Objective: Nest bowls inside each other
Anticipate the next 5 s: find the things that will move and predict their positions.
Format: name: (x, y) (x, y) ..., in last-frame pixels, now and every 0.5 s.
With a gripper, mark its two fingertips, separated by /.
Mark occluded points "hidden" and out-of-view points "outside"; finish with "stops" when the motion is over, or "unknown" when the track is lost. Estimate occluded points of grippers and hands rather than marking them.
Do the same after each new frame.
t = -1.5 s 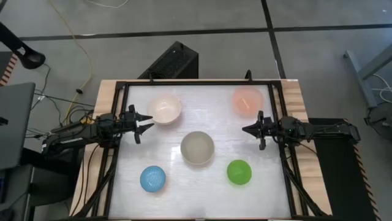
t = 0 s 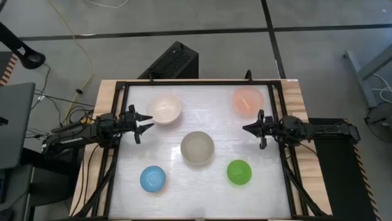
translucent orange bowl: (247, 102) (247, 102) (247, 102) (247, 102) (247, 102) (247, 101) (241, 96) (228, 89) (194, 85) (179, 95) (164, 104)
robot's right gripper: (241, 128)/(241, 126) (246, 114)/(246, 112) (252, 94)/(258, 90) (259, 91)/(268, 89) (260, 102)/(270, 101) (255, 104)/(263, 104) (258, 100)/(258, 100) (240, 82)/(240, 82) (198, 78)/(198, 78) (176, 85)/(176, 85) (172, 94)/(173, 94)

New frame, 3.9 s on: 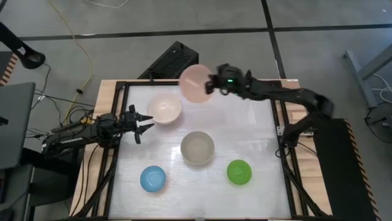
translucent orange bowl: (197, 83) (182, 93) (167, 102) (164, 106) stops
robot's right gripper: (207, 75)/(207, 75) (178, 83)/(178, 83) (173, 94)/(173, 94) (172, 96)/(172, 96) (171, 98)/(173, 97) (172, 96)/(176, 92) (171, 90)/(176, 85) (169, 91)/(169, 90) (170, 87)/(170, 87) (171, 90)/(171, 90) (157, 100)/(157, 100)

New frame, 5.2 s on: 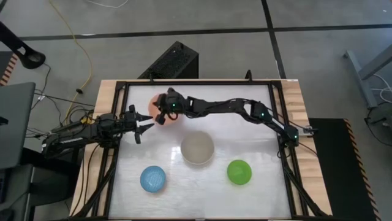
gray bowl: (197, 148) (197, 148) (197, 148) (197, 148) (197, 148) (197, 148) (197, 148) (197, 148) (197, 148) (194, 147) (187, 136)
robot's right gripper: (153, 104)/(153, 104) (150, 110)/(150, 110) (151, 110)/(151, 110) (149, 112)/(149, 112) (150, 113)/(150, 113) (157, 105)/(157, 105) (194, 128)/(195, 126) (208, 140)/(215, 131) (205, 140)/(212, 133) (206, 137)/(207, 136) (198, 129)/(199, 129)

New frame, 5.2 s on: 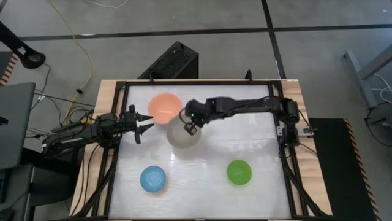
gray bowl: (184, 131) (174, 116) (164, 100) (164, 101) (165, 105) stops
robot's right gripper: (192, 119)/(192, 119) (184, 89)/(184, 89) (174, 91)/(174, 90) (174, 93)/(174, 93) (174, 95)/(175, 94) (174, 95)/(177, 93) (168, 101)/(173, 96) (175, 99)/(176, 98) (176, 103)/(176, 103) (175, 102)/(175, 102) (173, 117)/(173, 117)

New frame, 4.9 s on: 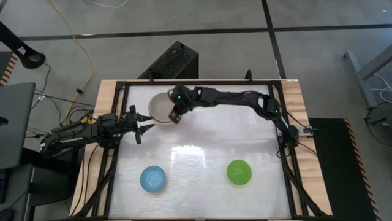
small blue bowl: (153, 179) (153, 179) (153, 179) (153, 179) (153, 179) (154, 180) (158, 180) (160, 166) (164, 121) (162, 107) (162, 105)
robot's right gripper: (172, 111)/(172, 111) (191, 149)/(191, 149) (177, 159)/(177, 157) (159, 166)/(162, 158) (156, 171)/(159, 162) (156, 173)/(159, 165) (156, 171)/(156, 170) (160, 157)/(161, 157) (166, 108)/(166, 107) (163, 96)/(164, 96) (164, 100)/(165, 100)

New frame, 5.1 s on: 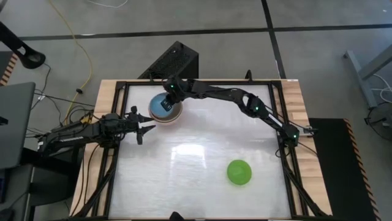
robot's right gripper: (165, 100)/(165, 100) (168, 101)/(168, 101) (168, 102)/(169, 100) (167, 102)/(170, 99) (168, 98)/(172, 93) (193, 129)/(196, 122) (205, 164)/(206, 155) (218, 168)/(219, 159) (240, 166)/(244, 160) (242, 167)/(247, 162) (238, 168)/(243, 163)

